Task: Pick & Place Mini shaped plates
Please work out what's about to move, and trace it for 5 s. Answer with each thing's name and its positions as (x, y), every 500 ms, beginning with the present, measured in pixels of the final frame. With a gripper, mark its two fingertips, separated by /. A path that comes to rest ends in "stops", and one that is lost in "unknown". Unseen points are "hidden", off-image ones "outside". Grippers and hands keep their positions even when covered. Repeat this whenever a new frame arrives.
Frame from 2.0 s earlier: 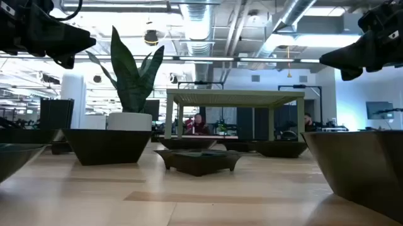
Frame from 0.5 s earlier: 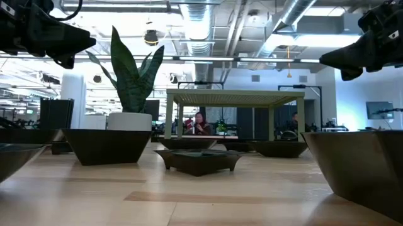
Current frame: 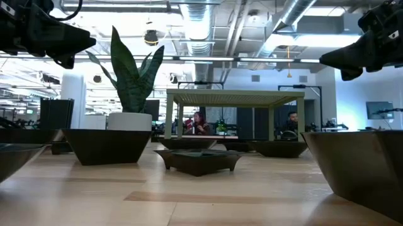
robot's left gripper: (95, 42)/(89, 36) (95, 42)/(89, 36) (95, 42)/(89, 36) (95, 42)/(89, 36) (95, 42)/(89, 36) (95, 42)/(89, 36) (95, 42)/(89, 36) (95, 42)/(89, 36) (95, 42)/(89, 36) outside (105, 17)/(99, 9)

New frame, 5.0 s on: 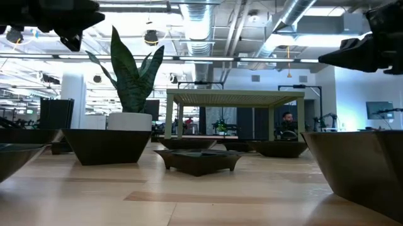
black oval mini plate: (279, 149) (279, 149) (279, 149) (279, 149) (279, 149) (278, 149) (277, 113) (275, 77) (274, 77) (273, 89) (273, 90)
robot's left gripper: (105, 17)/(99, 9) outside outside outside outside (124, 4)/outside (124, 2)/outside stops
robot's right gripper: (320, 59)/(319, 59) (323, 23)/(320, 26) outside (293, 18)/(278, 32) (286, 105)/(273, 109) (289, 157)/(279, 153) (284, 137)/(283, 136) (275, 57)/(275, 57) (273, 81)/(273, 81) (268, 93)/(269, 91) (261, 62)/(261, 61)

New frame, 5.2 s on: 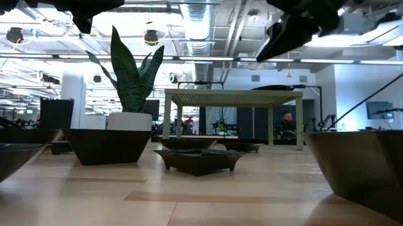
black footed mini plate: (242, 148) (242, 148) (240, 147) (236, 147) (237, 147) (239, 147) (239, 124) (235, 76) (225, 70) (224, 83) (229, 87)
robot's right gripper: (263, 63)/(257, 64) (265, 140)/(256, 133) (253, 151)/(245, 145) (250, 124)/(250, 124) (251, 150)/(245, 144) (249, 152)/(245, 149) (256, 141)/(256, 141) (241, 61)/(241, 61) (228, 70)/(228, 70) (223, 84)/(223, 84) (228, 87)/(228, 86)

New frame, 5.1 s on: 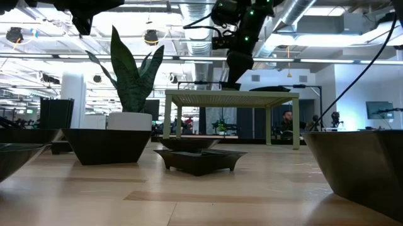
black angular mini bowl: (107, 146) (107, 146) (107, 146) (107, 146) (107, 146) (107, 146) (109, 146) (111, 146) (110, 146) (111, 145) (141, 111)
robot's left gripper: outside outside outside outside (167, 41)/(164, 30) (129, 112)/(127, 104) (135, 96)/(134, 84) (111, 131)/(109, 122) (119, 129)/(117, 123) (109, 154)/(106, 152) (121, 125)/(121, 125)
robot's right gripper: (228, 87)/(228, 87) (226, 96)/(226, 95) (226, 77)/(224, 74) outside (278, 43)/(270, 47) (280, 80)/(272, 82) (329, 78)/(321, 81) (325, 72)/(315, 75) stops

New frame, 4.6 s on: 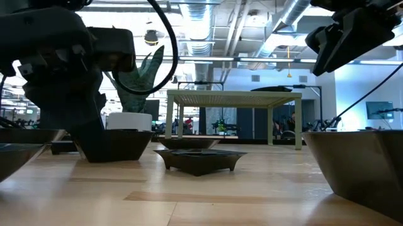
black angular mini bowl: (111, 145) (149, 102) (183, 73) (201, 67) (197, 86) stops
black mini bowl: (19, 143) (19, 143) (19, 143) (19, 143) (19, 143) (19, 143) (19, 143) (19, 143) (19, 143) (20, 142) (47, 112)
robot's left gripper: (108, 160)/(105, 159) (142, 85)/(141, 85) (208, 14)/(208, 14) (199, 73)/(199, 73) (193, 90)/(193, 91) (198, 73)/(198, 75) outside (39, 61)/(31, 56) (1, 126)/outside (14, 145)/(7, 148) (35, 117)/(35, 117)
robot's right gripper: (324, 70)/(315, 74) (324, 70)/(314, 73) (320, 65)/(309, 68) (318, 62)/(307, 65) stops

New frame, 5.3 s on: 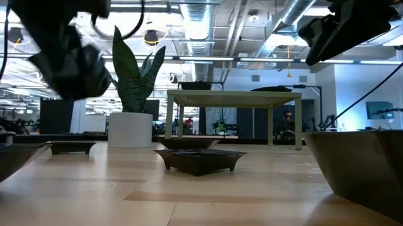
black mini bowl: (78, 75) (173, 31) (188, 52) (196, 66) (194, 72) (195, 81) (197, 87) stops
robot's left gripper: (62, 70)/(62, 70) (165, 28)/(164, 28) (190, 56)/(190, 56) (196, 79)/(196, 79) (193, 75)/(193, 75) (192, 77)/(193, 78) (204, 65)/(206, 65) (160, 45)/(158, 36) outside outside outside
robot's right gripper: (318, 59)/(307, 63) (317, 58)/(306, 62) (317, 58)/(306, 62) (317, 58)/(306, 62) (317, 58)/(306, 62) (317, 58)/(306, 62) (317, 58)/(307, 62) (317, 58)/(307, 62) (317, 58)/(307, 62) (317, 58)/(306, 61) (307, 47)/(297, 53)

